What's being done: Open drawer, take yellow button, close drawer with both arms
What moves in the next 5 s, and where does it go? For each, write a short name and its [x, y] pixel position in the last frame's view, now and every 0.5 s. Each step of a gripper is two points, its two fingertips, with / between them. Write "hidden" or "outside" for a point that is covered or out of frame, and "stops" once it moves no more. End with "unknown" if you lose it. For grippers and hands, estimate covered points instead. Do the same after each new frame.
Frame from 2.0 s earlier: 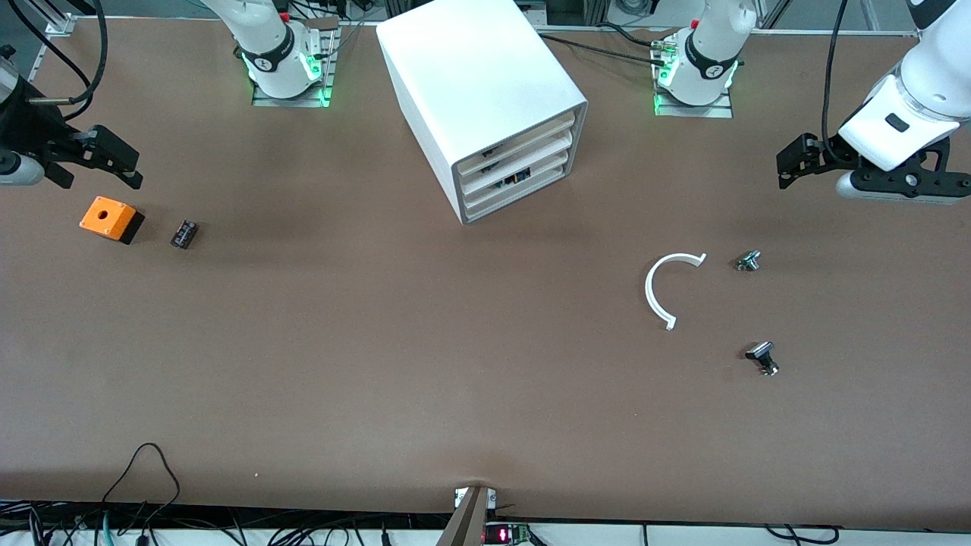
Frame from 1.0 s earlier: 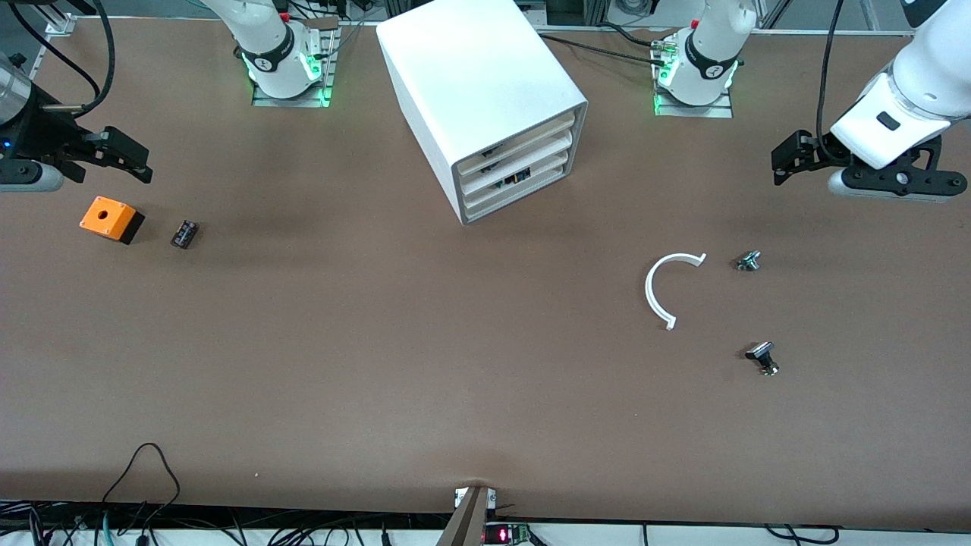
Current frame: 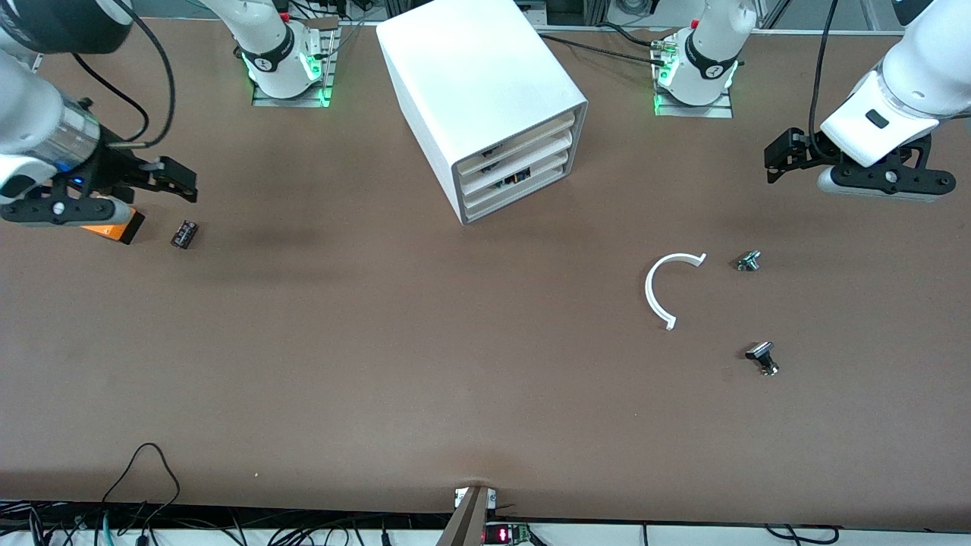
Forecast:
robot's left gripper: [771, 178]/[833, 184] [771, 178]/[834, 184] [771, 178]/[834, 183] [772, 179]/[834, 184] [775, 179]/[838, 184] [704, 148]/[754, 163] [622, 155]/[640, 181] [586, 145]/[588, 169] [557, 127]/[558, 147] [538, 124]/[539, 135] [538, 130]/[539, 134]
robot's right gripper: [136, 199]/[194, 198] [186, 222]/[241, 225] [221, 225]/[276, 228] [258, 229]/[311, 231] [280, 232]/[332, 237] [293, 236]/[345, 242] [298, 238]/[349, 244] [315, 234]/[366, 243] [336, 239]/[386, 249] [337, 242]/[387, 253] [337, 251]/[387, 263]

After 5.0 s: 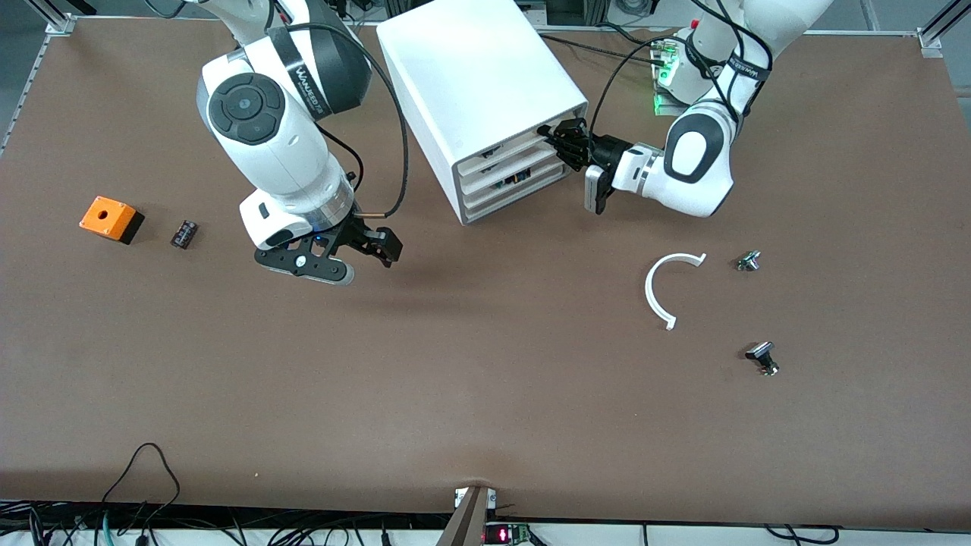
white drawer: [513, 133] [522, 149] [532, 166] stops
yellow button with black body: hidden hidden [529, 196] [529, 196] [529, 196] [529, 196] [529, 196] [531, 190] [473, 207] [378, 239] [287, 269]
robot's left gripper: [538, 130]/[539, 135] [560, 166]/[561, 171] [575, 187]/[575, 192] [592, 192]/[599, 211] [653, 209]/[674, 233] [704, 224]/[745, 242] [754, 251]/[802, 265] [744, 276]/[789, 270] [720, 276]/[764, 263] [648, 275]/[689, 258] [574, 240]/[615, 226]
robot's right gripper: [337, 251]/[387, 263] [361, 263]/[409, 280] [412, 258]/[455, 284] [465, 219]/[506, 248] [511, 191]/[546, 221] [516, 184]/[550, 214] [515, 182]/[545, 209] [520, 184]/[535, 197] [502, 198]/[519, 211] [389, 238]/[411, 244] [257, 282]/[280, 283]

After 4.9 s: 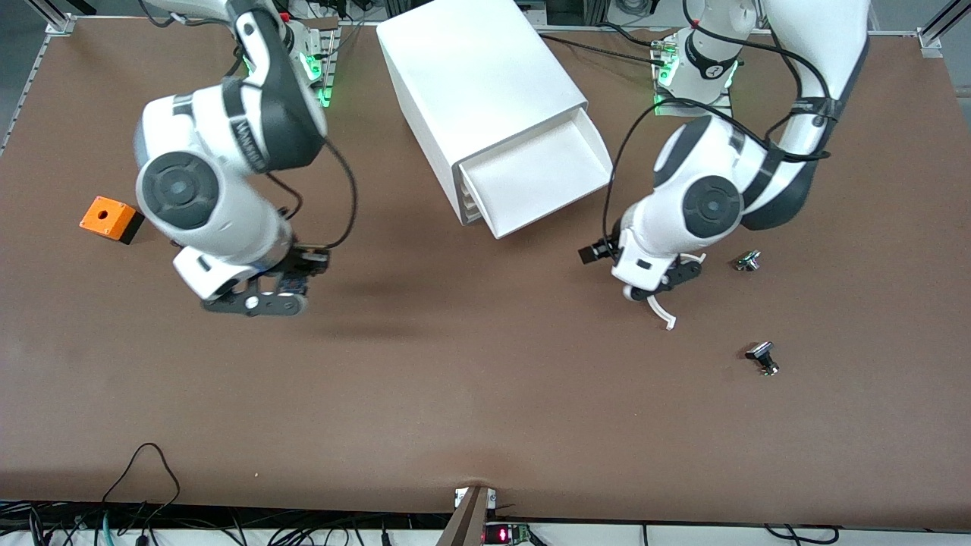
white drawer: [536, 171] [533, 167] [524, 153] [516, 139] stops
yellow button with black body: [309, 262] [226, 287] [210, 274] [229, 286] stops
robot's left gripper: [588, 252]/[628, 236] [552, 218]/[591, 205] [534, 198]/[574, 185] [524, 179]/[565, 166] [514, 163]/[554, 150] [527, 182]/[568, 169] [638, 217]/[689, 212] [731, 223]/[793, 229] [813, 210]/[879, 215] [815, 195]/[879, 200] [813, 186]/[877, 191]
robot's right gripper: [285, 271]/[308, 272] [208, 301]/[230, 299] [201, 274]/[219, 274] [224, 283]/[240, 283] [217, 290]/[244, 289] [199, 308]/[241, 303] [164, 300]/[211, 289] [115, 285]/[167, 275] [88, 248]/[146, 242] [70, 205]/[134, 204] [73, 169]/[139, 170]

